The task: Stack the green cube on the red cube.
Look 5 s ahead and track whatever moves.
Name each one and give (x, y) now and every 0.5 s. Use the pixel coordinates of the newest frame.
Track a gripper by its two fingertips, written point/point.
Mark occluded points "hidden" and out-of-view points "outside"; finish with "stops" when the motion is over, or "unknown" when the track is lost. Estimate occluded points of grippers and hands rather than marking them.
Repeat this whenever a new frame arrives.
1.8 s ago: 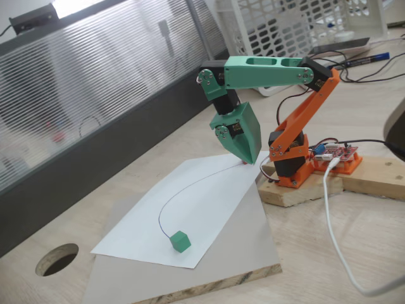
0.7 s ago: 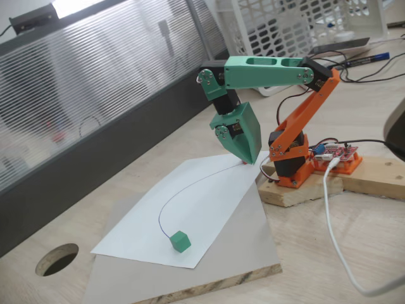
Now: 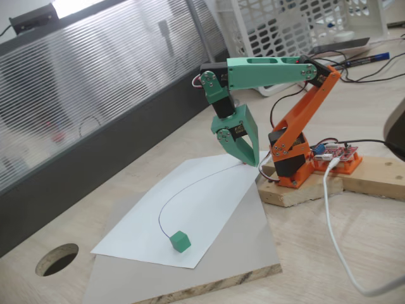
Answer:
green robot gripper: (255, 167)/(258, 165) (263, 169)/(266, 167) (268, 173)/(271, 171) (231, 185)/(234, 183) (202, 212)/(206, 210) (178, 231)/(181, 229) (167, 236)/(170, 234) (167, 236)/(170, 234) (165, 237)/(172, 234) (158, 241)/(178, 230) (153, 242)/(186, 224)

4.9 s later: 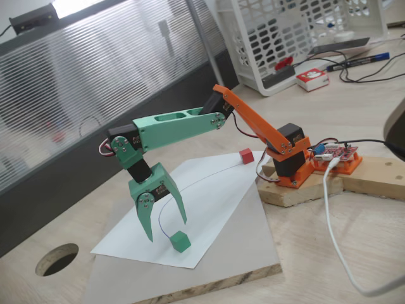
green robot gripper: (153, 242)/(186, 224) (153, 242)/(186, 224) (155, 245)/(188, 227) (159, 249)/(191, 230) (162, 253)/(193, 232) stops

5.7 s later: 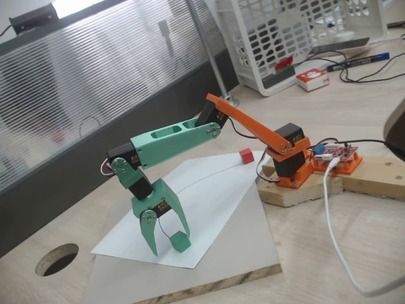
green robot gripper: (158, 257)/(189, 237) (158, 257)/(189, 237) (158, 257)/(189, 237) (158, 257)/(189, 237) (159, 259)/(190, 239) (164, 264)/(195, 243) (163, 264)/(194, 243) (164, 264)/(194, 244) (171, 260)/(193, 245) (178, 256)/(192, 246) (175, 250)/(188, 242)

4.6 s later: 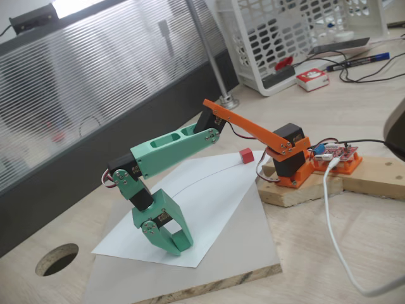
green cube: (181, 241) (175, 235) (175, 235) (175, 235) (175, 235) (175, 235) (175, 235) (169, 235) (160, 232) (158, 221) (159, 215)
green robot gripper: (180, 255)/(192, 246) (174, 249)/(187, 241) (174, 249)/(187, 241) (174, 249)/(187, 241) (174, 249)/(187, 241) (174, 249)/(187, 241) (174, 249)/(187, 241) (167, 249)/(181, 241) (156, 244)/(170, 238) (153, 232)/(167, 228) (153, 226)/(166, 222)

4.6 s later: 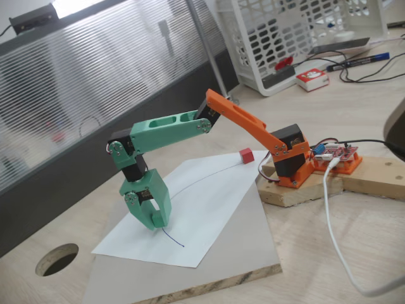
green cube: (158, 219) (159, 214) (161, 210) (161, 209) (161, 205) (161, 203) (164, 197) (173, 186) (183, 180) (190, 177) (190, 169)
green robot gripper: (153, 230)/(166, 225) (153, 225)/(166, 221) (154, 219)/(166, 217) (154, 219)/(166, 216) (153, 215)/(165, 213) (153, 212)/(165, 211) (157, 206)/(168, 204) (165, 194)/(176, 193) (174, 187)/(185, 187) (180, 185)/(191, 184) (181, 177)/(192, 176)

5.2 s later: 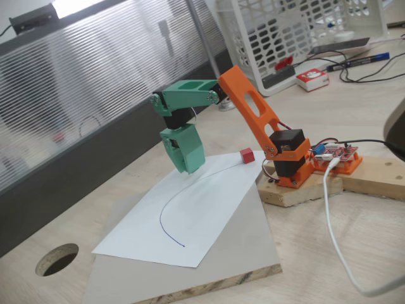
green cube: (191, 165) (197, 169) (200, 162) (205, 160) (206, 160) (207, 160) (212, 154) (216, 151) (221, 146) (223, 145) (234, 143)
green robot gripper: (182, 173)/(192, 172) (187, 177)/(197, 177) (191, 171)/(201, 170) (195, 168)/(205, 167) (196, 168)/(206, 167) (197, 168)/(207, 167) (203, 162)/(213, 162) (207, 158)/(216, 158) (213, 153)/(222, 153) (215, 151)/(223, 153) (225, 149)/(234, 151)

